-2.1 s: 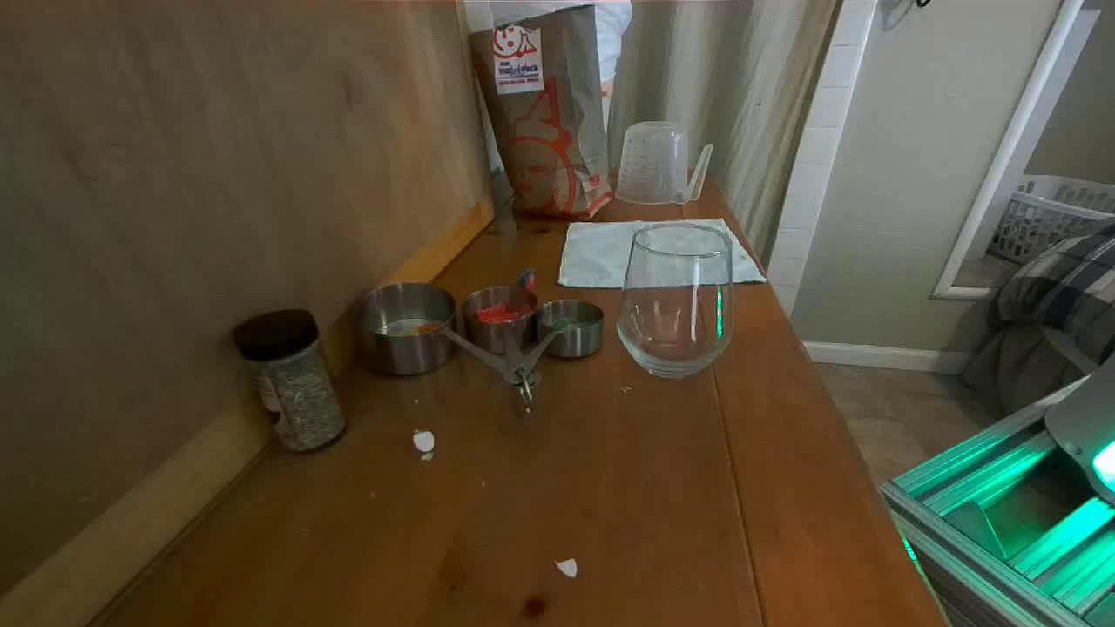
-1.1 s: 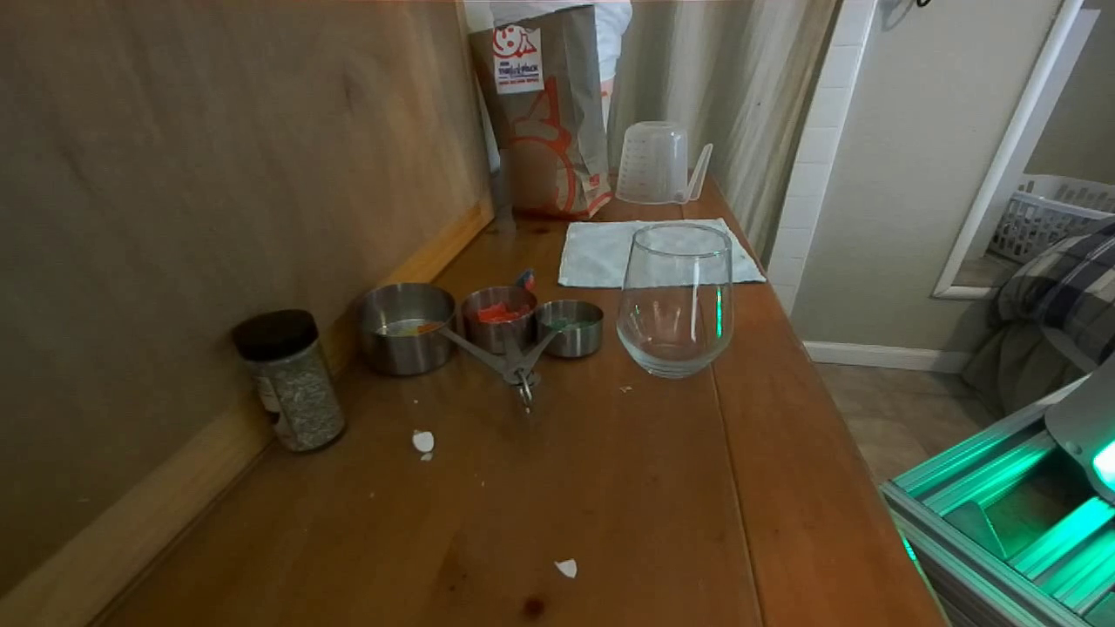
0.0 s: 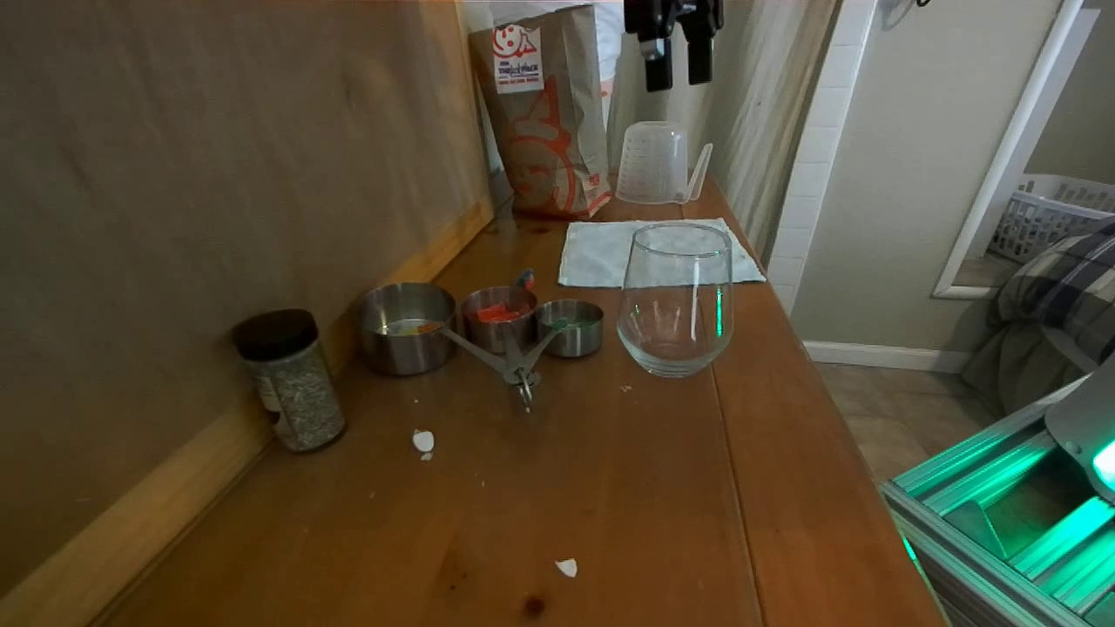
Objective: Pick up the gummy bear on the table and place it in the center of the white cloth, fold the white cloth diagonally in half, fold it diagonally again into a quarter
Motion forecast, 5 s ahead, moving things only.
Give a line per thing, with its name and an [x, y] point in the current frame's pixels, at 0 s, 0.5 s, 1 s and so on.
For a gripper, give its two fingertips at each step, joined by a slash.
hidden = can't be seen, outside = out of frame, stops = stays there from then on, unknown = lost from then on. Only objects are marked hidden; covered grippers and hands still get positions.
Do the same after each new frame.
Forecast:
gripper: [701, 81]/[663, 90] [675, 96]/[640, 103] [602, 161]/[570, 174] [585, 214]/[553, 232] [570, 247]/[546, 261] [553, 252]/[528, 264] [548, 258]/[520, 272] [542, 268]/[518, 280] [535, 273]/[517, 282] stops

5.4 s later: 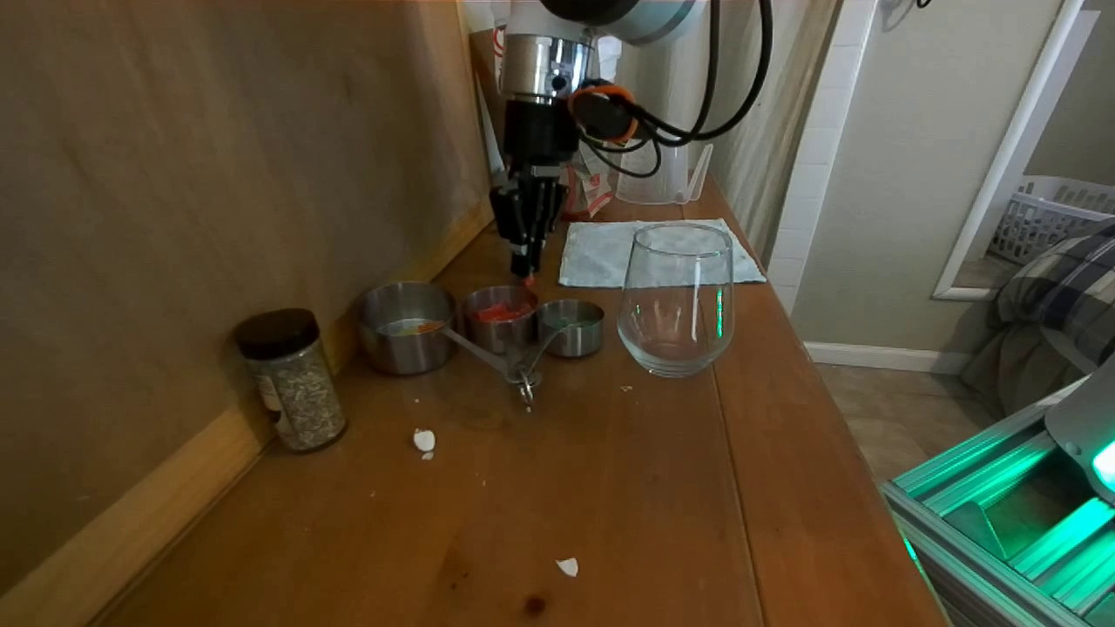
red and blue gummy bear: [526, 275] [528, 266] [537, 236] [579, 203] [642, 193] [654, 203] [658, 216] [662, 227] [657, 239] [657, 256] [657, 257]
gripper: [530, 269]/[521, 273] [530, 265]/[525, 267] [532, 229]/[527, 230] [581, 198]/[575, 200] [647, 190]/[641, 191] [662, 194]/[656, 196] [663, 210]/[657, 212] [665, 223]/[657, 226] [666, 223]/[649, 229] [665, 228]/[644, 235] [660, 214]/[626, 224]

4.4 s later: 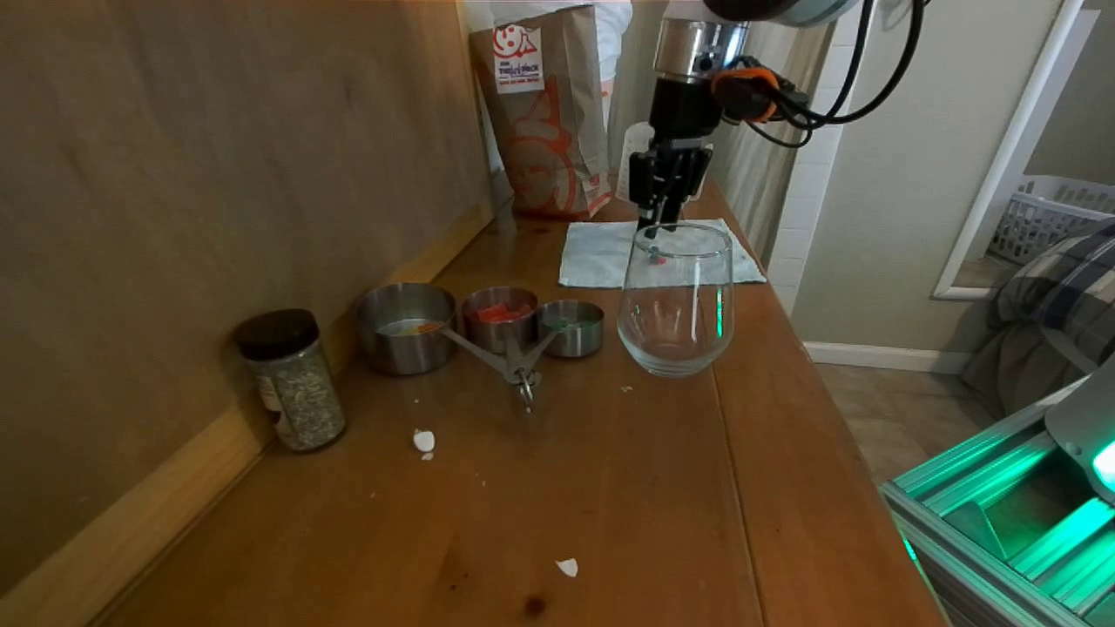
gripper: [665, 227]/[645, 234] [663, 219]/[632, 228] [641, 213]/[603, 226] [625, 230]/[587, 245] [610, 249]/[572, 264] [594, 255]/[556, 271] [591, 260]/[553, 276] [591, 261]/[554, 277] [593, 259]/[555, 279] [591, 267]/[560, 285] [586, 270]/[562, 285]

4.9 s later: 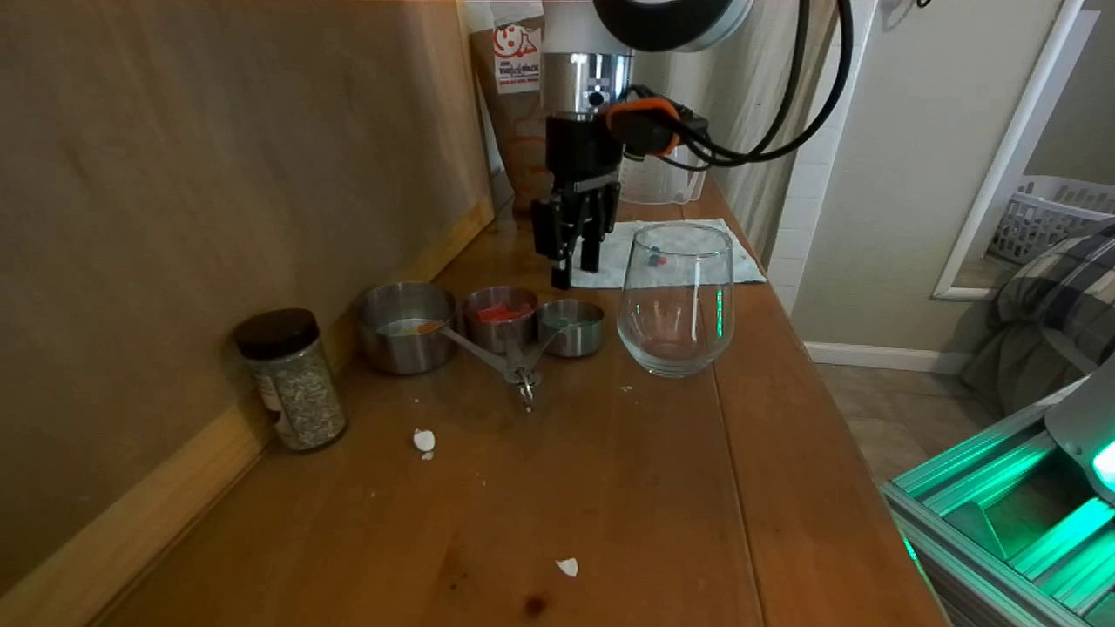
gripper: [588, 270]/[562, 286] [585, 271]/[564, 284] [588, 267]/[561, 283] [584, 255]/[543, 278] [585, 263]/[546, 283] [574, 274]/[559, 282] [570, 272]/[566, 274] [585, 231]/[580, 233] [604, 213]/[601, 215] [628, 209]/[625, 210] [654, 197]/[651, 199]

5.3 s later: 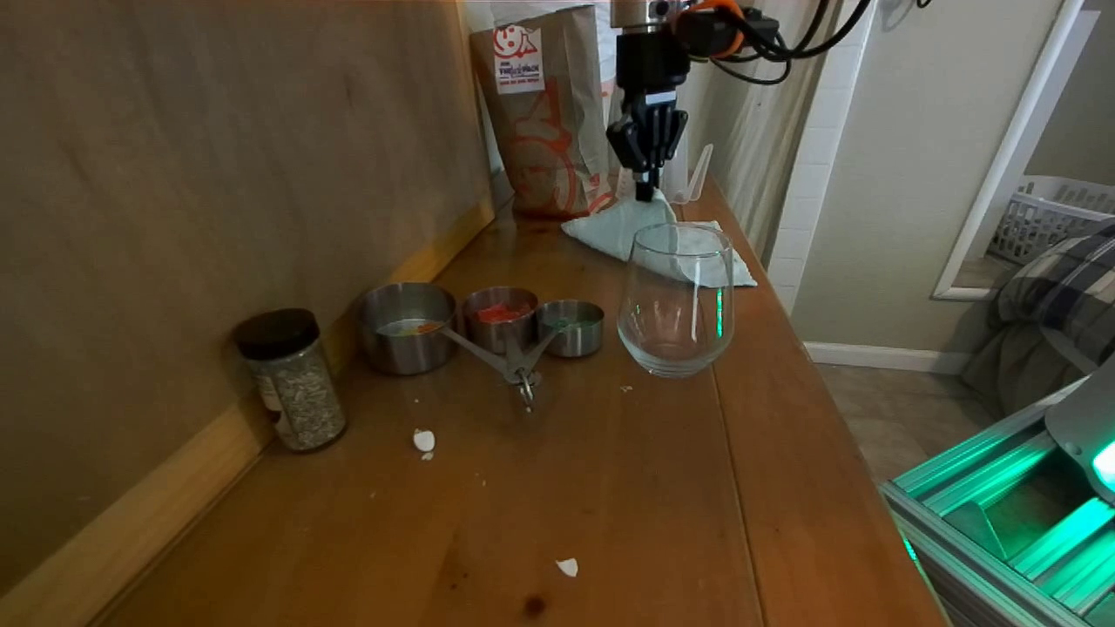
white cloth: [659, 242] [665, 240] [675, 237] stops
gripper: [648, 197]/[645, 199] [661, 195]/[658, 196] [690, 199]/[687, 200] [704, 207]/[702, 209] [706, 207]/[701, 211] [716, 193]/[695, 210] [693, 178]/[660, 200] [642, 188]/[608, 203] [616, 201]/[582, 214] [603, 214]/[582, 222] [588, 212]/[586, 213]

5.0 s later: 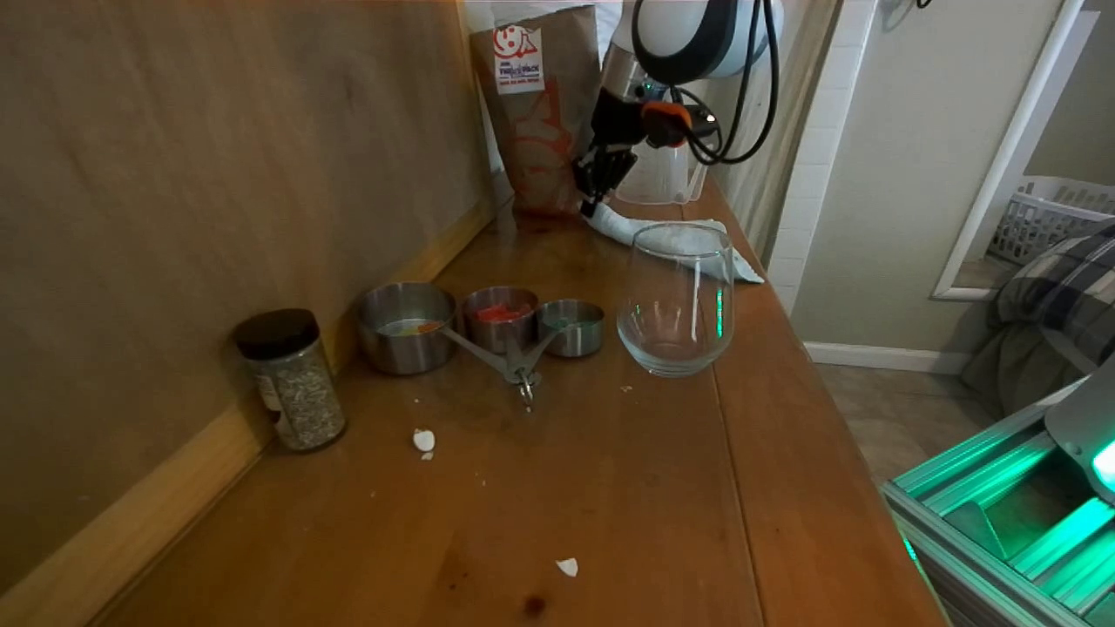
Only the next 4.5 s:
white cloth: [679, 244] [680, 240] [682, 237] [686, 238] [690, 238] [697, 242] [704, 241] [706, 244] stops
gripper: [588, 212]/[586, 213] [596, 193]/[594, 194] [631, 180]/[629, 180] [668, 188]/[666, 188] [693, 200]/[691, 201] [708, 209]/[706, 210] [723, 203]/[720, 204] [732, 210]/[724, 214] [748, 201]/[712, 219] [754, 182]/[703, 206]

